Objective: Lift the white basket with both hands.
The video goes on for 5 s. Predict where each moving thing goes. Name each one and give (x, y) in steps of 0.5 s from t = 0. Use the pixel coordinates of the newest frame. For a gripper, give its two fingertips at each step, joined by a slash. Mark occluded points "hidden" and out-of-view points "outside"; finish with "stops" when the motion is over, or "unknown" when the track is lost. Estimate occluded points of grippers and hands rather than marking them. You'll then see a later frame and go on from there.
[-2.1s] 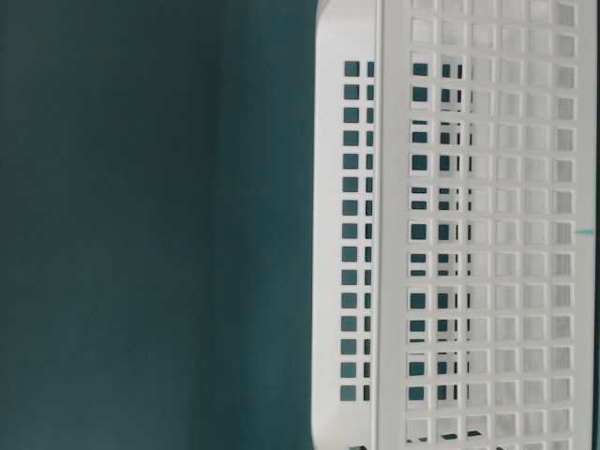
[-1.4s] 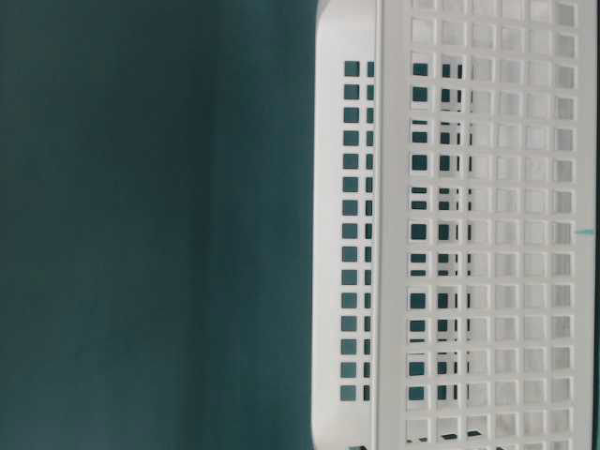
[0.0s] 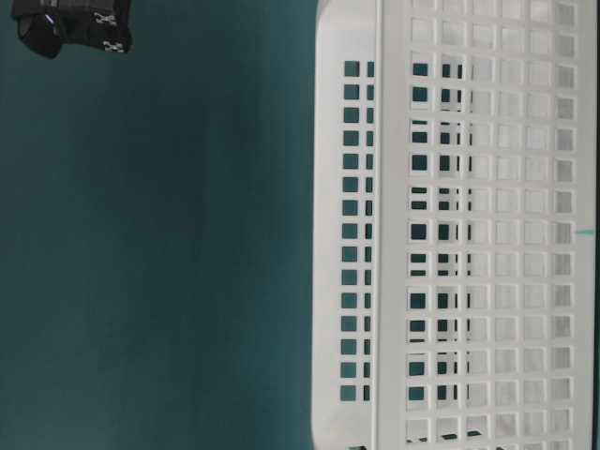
white perforated plastic basket: (456, 228) (456, 228) (456, 228) (456, 228) (456, 228) (456, 228) (456, 228) (456, 228) (437, 227) (348, 226) (209, 222)
right gripper: outside outside (319, 24)/(325, 0) (394, 37)/(403, 0) (447, 51)/(461, 0) (466, 28)/(472, 0) (472, 6)/(474, 0) (475, 7)/(475, 0) (459, 5)/(459, 0) (374, 5)/(374, 0) (281, 8)/(281, 0)
left gripper: outside outside (282, 441)/(302, 448) (375, 406)/(402, 448) (425, 402)/(448, 448) (439, 407)/(461, 448) (455, 434)/(465, 448) (459, 437)/(462, 448) (437, 438)/(440, 448) (343, 441)/(345, 448) (205, 441)/(208, 448)

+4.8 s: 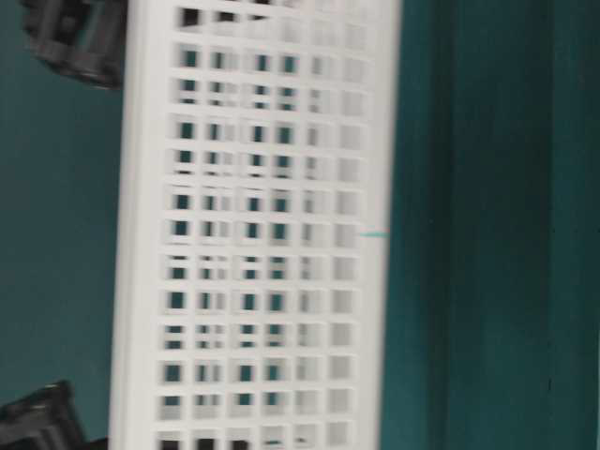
white perforated plastic basket: (255, 225) (135, 216) (62, 211) hidden hidden hidden hidden hidden (11, 228) (136, 228) (279, 231)
right gripper: (281, 8)/(281, 0) outside outside outside outside outside outside outside (24, 0)/(24, 0) (153, 0)/(153, 0) (304, 3)/(304, 0)
left gripper: (251, 445)/(254, 448) (131, 434)/(134, 445) (58, 427)/(60, 442) outside outside outside outside outside outside outside (252, 448)/(254, 448)

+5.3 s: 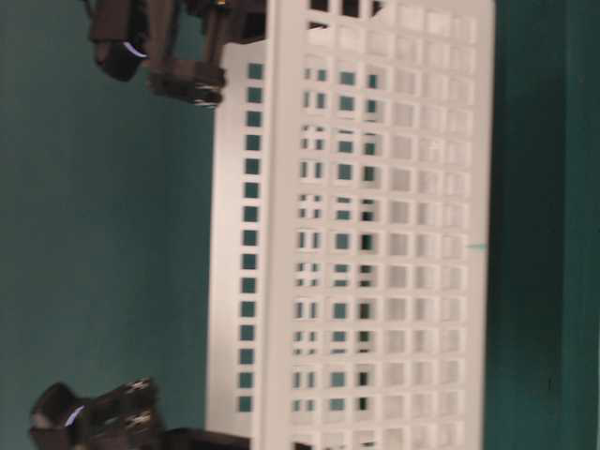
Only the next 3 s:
white perforated plastic basket: (350, 237) (427, 231) (448, 229) (449, 227) (449, 225) (455, 221) (460, 216)
right gripper: (383, 7)/(383, 0) (450, 2)/(450, 0) (471, 2)/(471, 0) (474, 15)/(477, 0) (475, 31)/(483, 0) (442, 51)/(457, 0) (414, 52)/(427, 0)
left gripper: (316, 448)/(318, 448) (410, 439)/(413, 448) (432, 438)/(435, 448) (433, 434)/(440, 448) (432, 428)/(444, 448) (406, 400)/(433, 448) (386, 400)/(417, 448)

